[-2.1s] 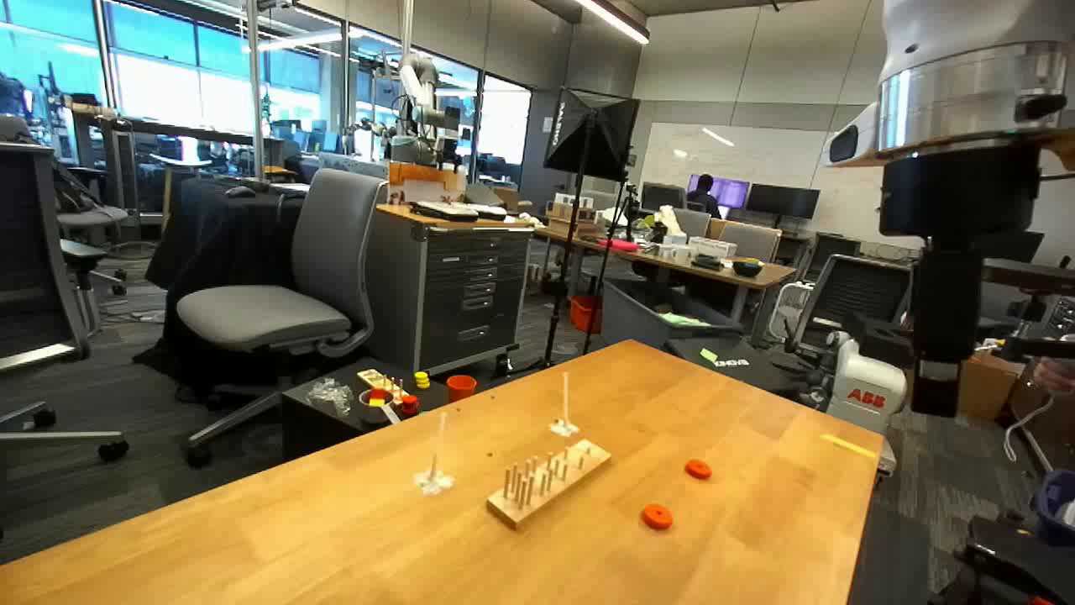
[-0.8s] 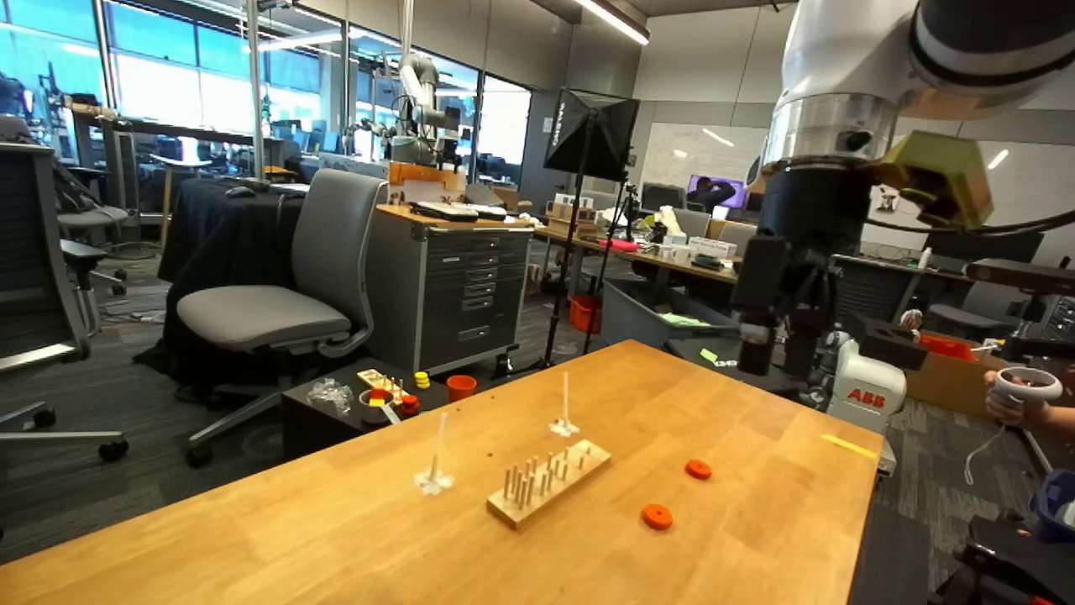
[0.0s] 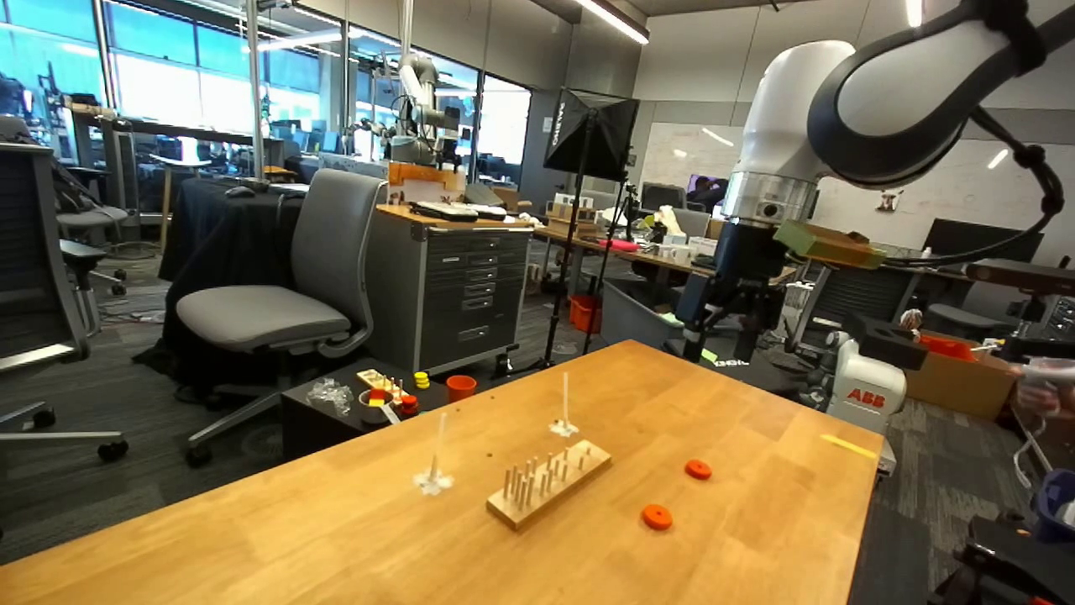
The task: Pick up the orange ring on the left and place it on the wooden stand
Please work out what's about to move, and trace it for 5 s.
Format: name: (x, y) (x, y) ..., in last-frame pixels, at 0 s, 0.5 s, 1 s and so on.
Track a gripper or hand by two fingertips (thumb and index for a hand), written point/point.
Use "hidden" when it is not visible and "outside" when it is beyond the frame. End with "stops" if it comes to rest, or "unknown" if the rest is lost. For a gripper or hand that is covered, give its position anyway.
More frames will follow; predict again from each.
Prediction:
human hand: (1045, 371)/(1018, 380) (1034, 370)/(1004, 374) (1040, 387)/(1008, 389) (1047, 406)/(1013, 407) (1045, 390)/(1011, 392) (1041, 365)/(1006, 369) (1039, 351)/(1003, 359) (1039, 344)/(1001, 355) (1038, 336)/(998, 351) (1030, 339)/(990, 350) (1025, 347)/(987, 351)
gripper: (739, 359)/(692, 360) (732, 370)/(685, 374) (704, 408)/(653, 414) (678, 426)/(627, 433) (683, 454)/(632, 465) (708, 450)/(665, 478) (705, 448)/(664, 478) (689, 458)/(651, 490) (692, 475)/(658, 512) (692, 482)/(661, 522) (691, 489)/(665, 535)

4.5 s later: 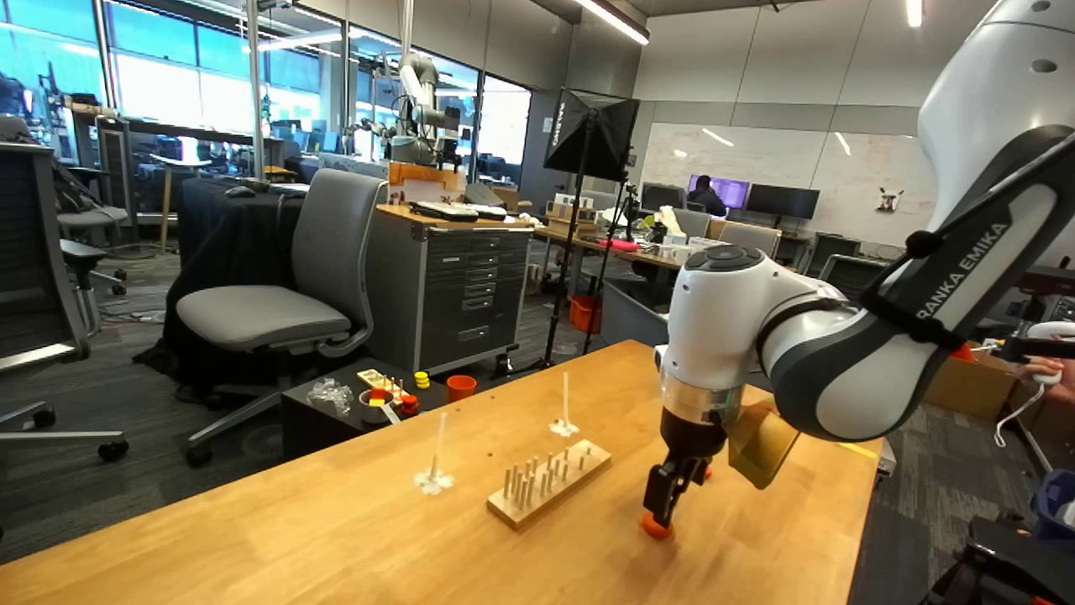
orange ring: (657, 524) (657, 524) (657, 524) (657, 524) (657, 524) (657, 524) (657, 524) hidden (657, 524) (658, 523) (646, 496)
human hand: (1030, 339)/(989, 350) (1025, 347)/(987, 351) (1020, 355)/(984, 353) (1017, 354)/(980, 353) (1023, 351)/(985, 351) (1027, 354)/(994, 353) (1029, 370)/(998, 372) (1026, 368)/(993, 371) (1022, 352)/(988, 350) (1000, 337)/(970, 343) (973, 341)/(943, 345)
gripper: (692, 483)/(661, 523) (691, 490)/(666, 536) (689, 491)/(677, 544) (690, 498)/(679, 553) (686, 522)/(686, 578) (689, 511)/(687, 559) (679, 505)/(673, 551) (663, 513)/(654, 556) (660, 515)/(655, 534) (662, 517)/(656, 535) (650, 493)/(642, 509)

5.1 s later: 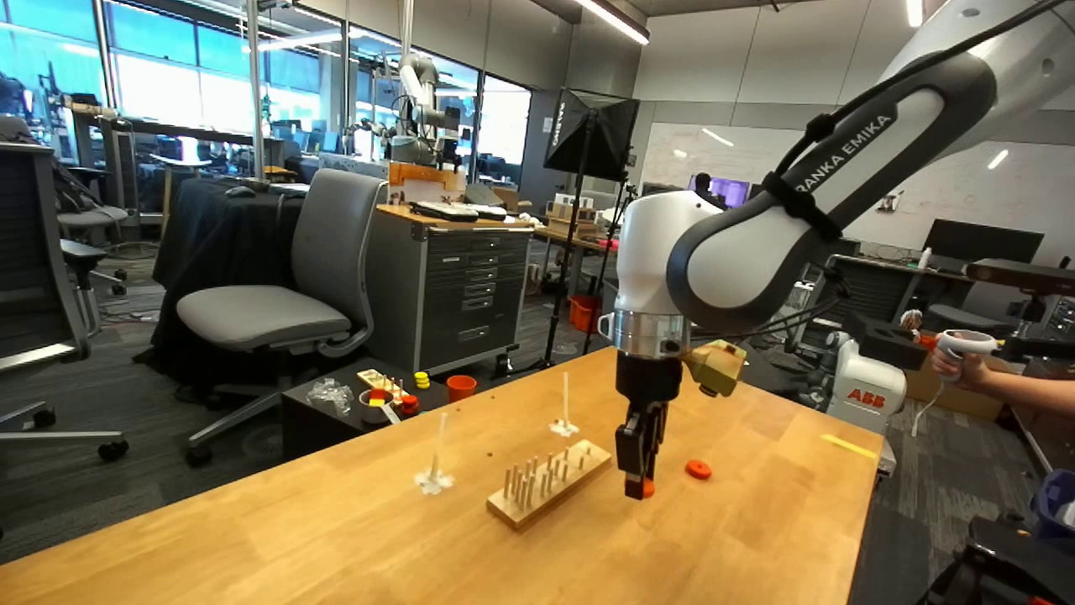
orange ring: (642, 487) (627, 472) (613, 457) (599, 446) (588, 442) (586, 447) (586, 452) (585, 452) (584, 454) (581, 458) (578, 462)
human hand: (966, 343)/(936, 346) (959, 355)/(931, 361) (952, 367)/(927, 376) (948, 376)/(925, 388) (951, 380)/(927, 393) (958, 392)/(934, 403) (961, 392)/(937, 403) (962, 390)/(937, 403) (963, 393)/(939, 405) (966, 381)/(941, 390) (969, 350)/(942, 355)
gripper: (644, 482)/(635, 497) (629, 444)/(617, 455) (621, 437)/(607, 445) (605, 448)/(589, 455) (595, 441)/(578, 447) (594, 446)/(577, 453) (595, 453)/(577, 459) (593, 452)/(576, 458) (591, 454)/(574, 460) (592, 460)/(574, 467) (598, 459)/(568, 469)

